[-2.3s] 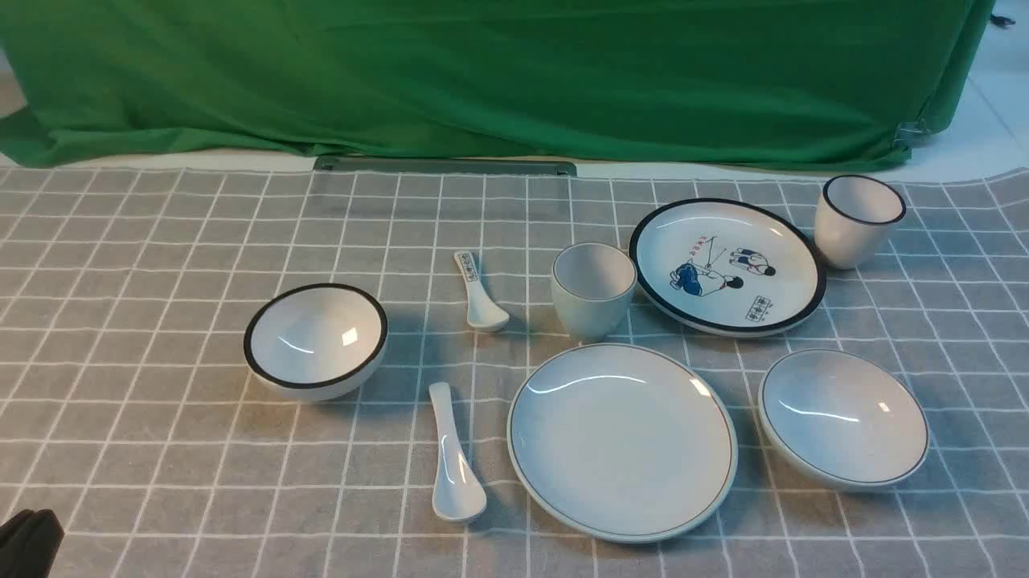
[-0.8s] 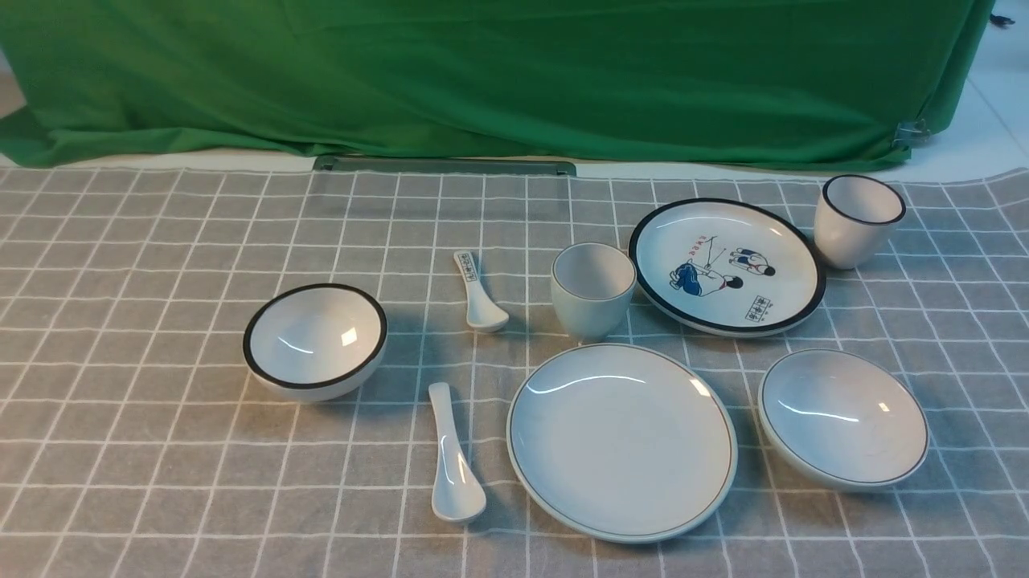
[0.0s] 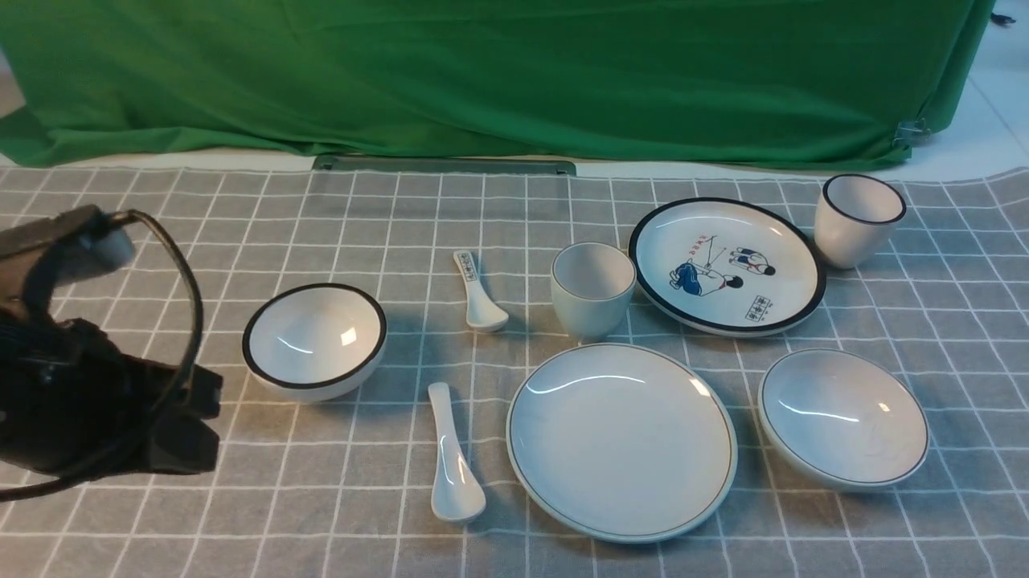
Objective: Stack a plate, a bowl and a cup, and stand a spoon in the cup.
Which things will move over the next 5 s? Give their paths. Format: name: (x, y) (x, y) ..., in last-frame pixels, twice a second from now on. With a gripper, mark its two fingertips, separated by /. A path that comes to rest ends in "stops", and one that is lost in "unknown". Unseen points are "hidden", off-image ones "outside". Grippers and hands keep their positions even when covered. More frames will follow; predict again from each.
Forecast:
white thin-rimmed bowl: (842, 419) (842, 419) (842, 419) (813, 374) (759, 378) (699, 396) (639, 413) stops
white thin-rimmed cup: (593, 291) (593, 291) (593, 291) (593, 291) (593, 291) (593, 291) (593, 291) (593, 291) (584, 275) (582, 280) (611, 350)
robot's left gripper: (171, 415)/(172, 414) (304, 493)/(304, 493) (305, 511)/(305, 511) (305, 508)/(305, 508) (321, 477)/(321, 477) (333, 457)/(333, 457) (494, 248)/(494, 248) (529, 197)/(578, 211) (543, 252)/(557, 255) (548, 179)/(552, 180) (584, 324)/(588, 326)
robot's right gripper: outside (985, 368)/(990, 368) (870, 393)/(932, 395) (888, 372)/(897, 372) (696, 356)/(704, 354) (665, 384)/(691, 379) (786, 296)/(798, 291) (965, 379)/(968, 378) stops

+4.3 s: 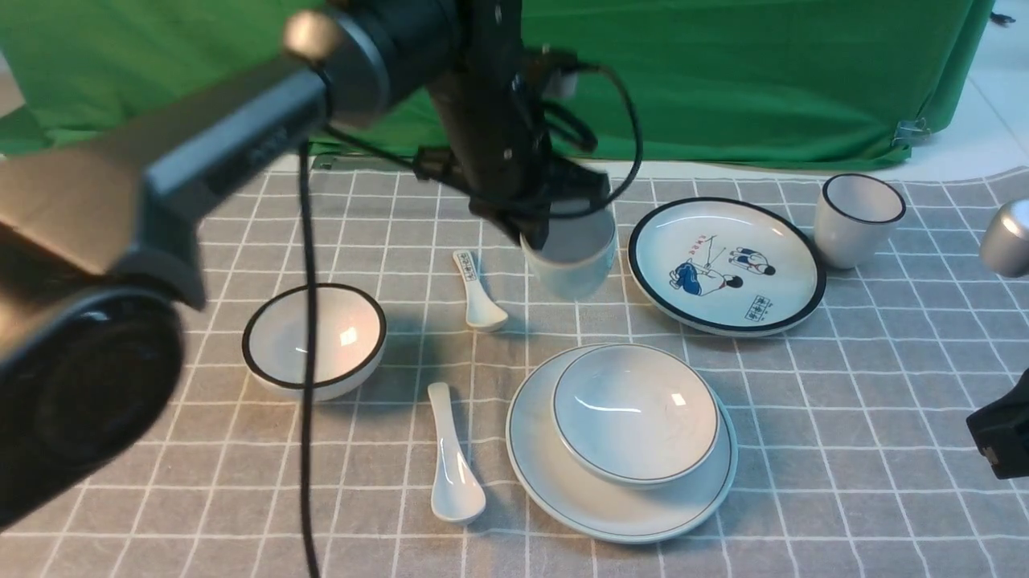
white thin-rimmed cup: (571, 252) (600, 322) (629, 392) (639, 397) stops
large plain white spoon: (455, 458) (455, 458) (455, 458) (455, 458) (455, 458) (469, 437) (505, 384) (557, 333) (672, 289) (666, 316) (659, 345)
robot's left gripper: (522, 203)/(526, 204) (590, 302)/(593, 303) (583, 333)/(587, 335) (568, 280)/(616, 298) (419, 312)/(420, 312) (414, 363)/(464, 370) (423, 384)/(437, 386) (619, 177)/(636, 182) (711, 190)/(727, 197) (711, 228)/(726, 236) (697, 262)/(713, 272)
robot's right gripper: (969, 390)/(972, 388) (968, 385)/(971, 384) (967, 384)/(970, 383) (967, 382)/(970, 381) (963, 373)/(966, 371) (961, 369)/(966, 367) stops

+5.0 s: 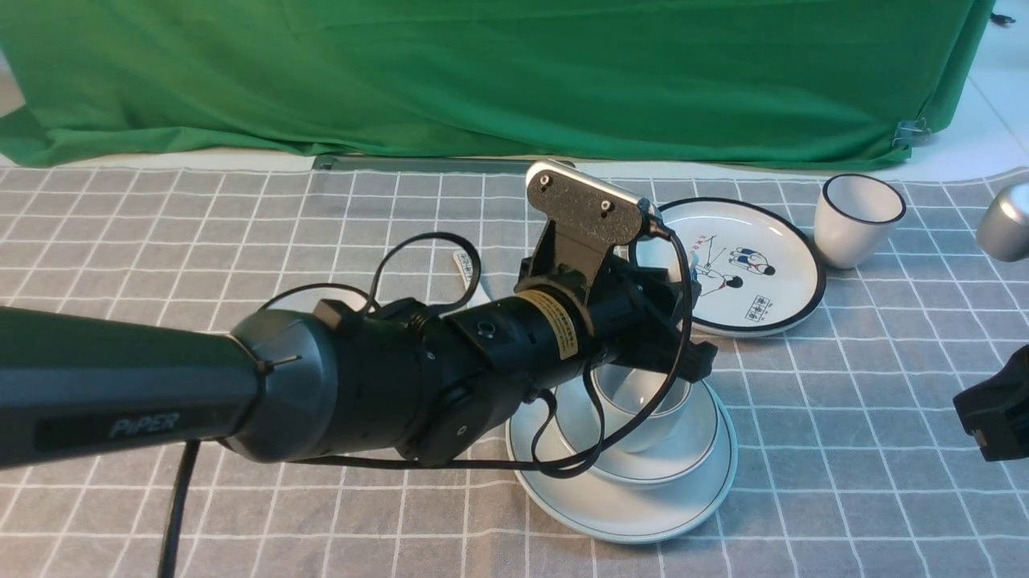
robot's left gripper: (697, 262)/(713, 272) (644, 237)/(687, 265) (308, 232)/(308, 233) (206, 356)/(208, 357) (202, 356)/(204, 357) outside (23, 500)/(26, 500) stops
robot's right gripper: (955, 370)/(967, 365) outside outside outside outside outside outside outside outside outside outside

